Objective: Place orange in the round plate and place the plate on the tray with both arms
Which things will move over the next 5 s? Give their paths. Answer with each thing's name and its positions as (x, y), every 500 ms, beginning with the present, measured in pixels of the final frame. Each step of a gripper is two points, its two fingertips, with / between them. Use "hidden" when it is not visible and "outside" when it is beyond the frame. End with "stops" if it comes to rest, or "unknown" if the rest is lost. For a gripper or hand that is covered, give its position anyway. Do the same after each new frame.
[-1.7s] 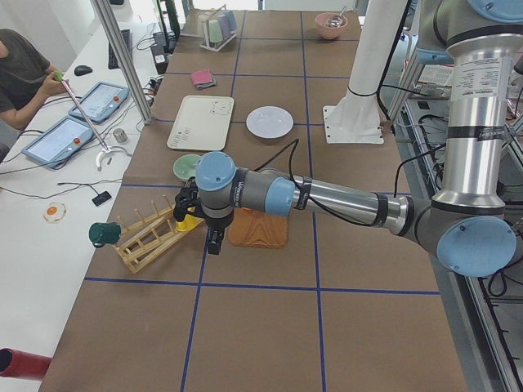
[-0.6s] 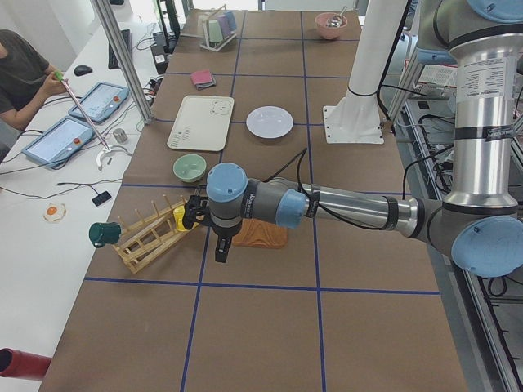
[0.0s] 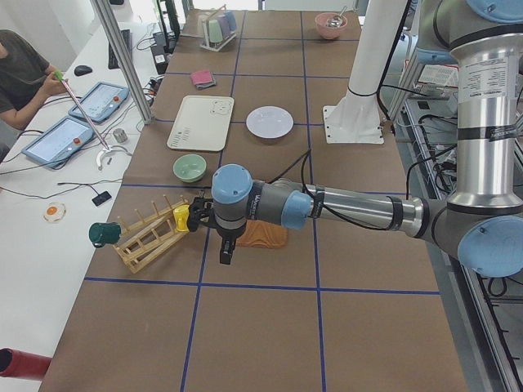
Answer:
orange: hidden hidden hidden (248, 200) (248, 200) (248, 200) (248, 200) (250, 190) (256, 170) (263, 150) (270, 130)
left gripper: (225, 264)/(226, 256) (230, 242)/(231, 234) (235, 220)/(236, 213) (240, 199)/(241, 192) (242, 201)/(244, 194) (244, 205)/(246, 198) (245, 207)/(247, 198) (246, 198)/(248, 189) (251, 178)/(253, 169) (260, 157)/(261, 149) (269, 137)/(269, 129)

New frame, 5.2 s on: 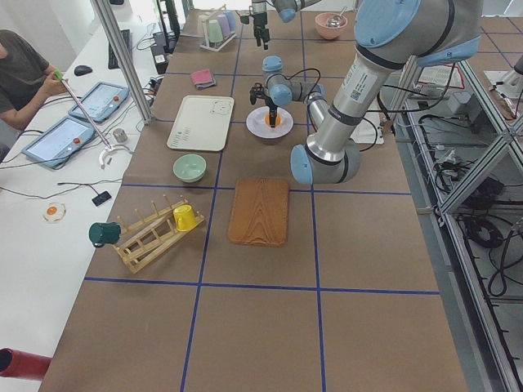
round white plate: (270, 122) (270, 122) (270, 122) (270, 122) (270, 122) (270, 122) (269, 122) (268, 122) (257, 118) (244, 113) (226, 112)
left gripper: (273, 127)/(273, 119) (270, 129)/(271, 121) (263, 129)/(263, 121) (252, 131)/(253, 124) (231, 145)/(233, 139) (228, 148)/(230, 141) (226, 149)/(228, 143) (226, 149)/(228, 143) (222, 156)/(224, 150) (218, 164)/(220, 157) (217, 170)/(219, 163)
right gripper: (258, 47)/(266, 49) (260, 61)/(266, 63) (259, 69)/(265, 71) (260, 77)/(265, 80) (269, 93)/(274, 96) (274, 100)/(279, 103) (277, 104)/(281, 109) (273, 106)/(277, 111) (262, 102)/(266, 106) (251, 97)/(254, 101) (236, 96)/(239, 100)

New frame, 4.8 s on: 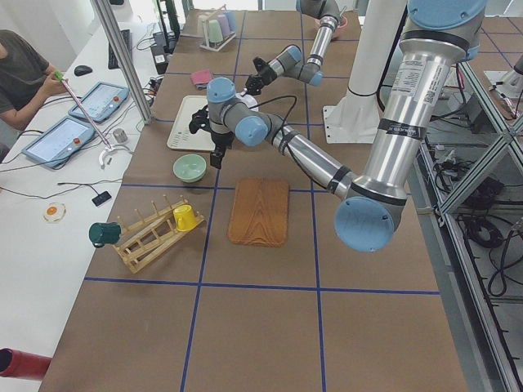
round white plate: (236, 109) (208, 116) (203, 117) stops
left gripper: (215, 168)/(217, 162) (221, 173)/(223, 166) (222, 174)/(225, 168) (223, 175)/(225, 169) (221, 185)/(221, 179) (216, 201)/(213, 195) (209, 223)/(204, 217) (202, 236)/(198, 230) (200, 236)/(195, 230) stops
right gripper: (244, 94)/(247, 98) (222, 99)/(225, 104) (225, 94)/(229, 99) (232, 87)/(237, 92) (236, 71)/(240, 77) (236, 49)/(240, 55) (240, 24)/(243, 28) (243, 11)/(245, 12) outside outside outside

